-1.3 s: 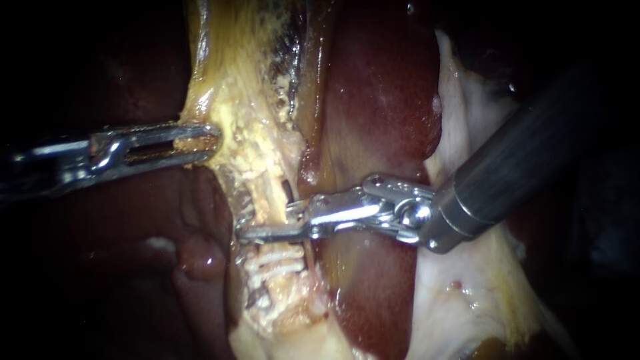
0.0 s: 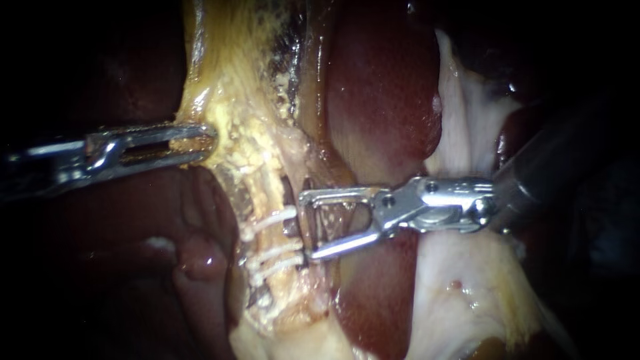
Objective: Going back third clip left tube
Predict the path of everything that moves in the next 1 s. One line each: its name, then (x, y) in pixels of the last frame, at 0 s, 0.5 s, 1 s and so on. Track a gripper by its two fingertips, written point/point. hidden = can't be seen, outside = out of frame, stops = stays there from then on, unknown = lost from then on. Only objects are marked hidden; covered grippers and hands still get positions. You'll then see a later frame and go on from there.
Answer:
left gripper: (215, 130)/(210, 153) (214, 130)/(209, 154) (235, 127)/(231, 147)
right gripper: (301, 196)/(309, 257) (356, 159)/(367, 226) (369, 158)/(381, 230)

